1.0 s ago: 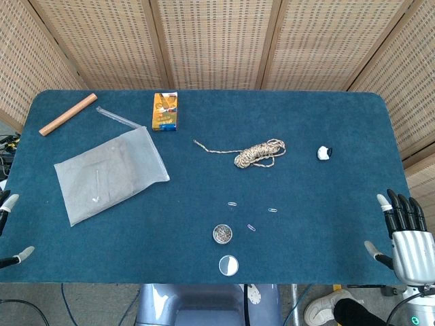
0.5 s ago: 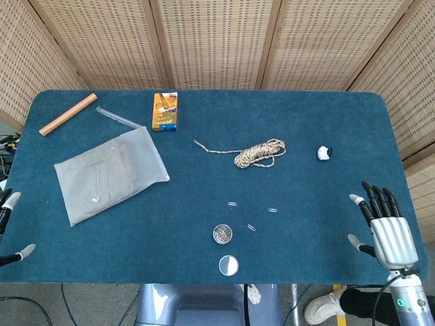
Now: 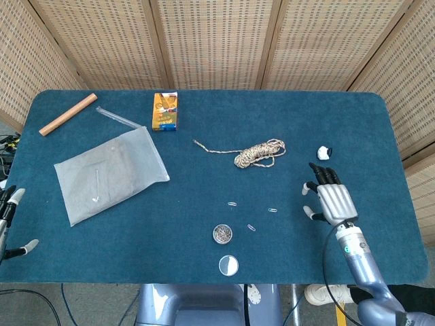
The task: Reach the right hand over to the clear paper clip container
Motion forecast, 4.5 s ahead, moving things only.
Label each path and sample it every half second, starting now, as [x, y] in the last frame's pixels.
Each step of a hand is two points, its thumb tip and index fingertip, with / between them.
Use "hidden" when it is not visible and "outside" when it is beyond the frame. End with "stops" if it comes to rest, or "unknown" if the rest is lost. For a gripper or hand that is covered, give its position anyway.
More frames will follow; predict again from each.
right robot hand: [305, 208]/[304, 193] [275, 211]/[274, 200] [269, 213]/[268, 204] [265, 214]/[264, 205] [268, 214]/[267, 206] [271, 212]/[271, 208] [258, 216]/[258, 213] [228, 230]/[228, 227] [222, 232]/[221, 230] [224, 238]/[217, 223]

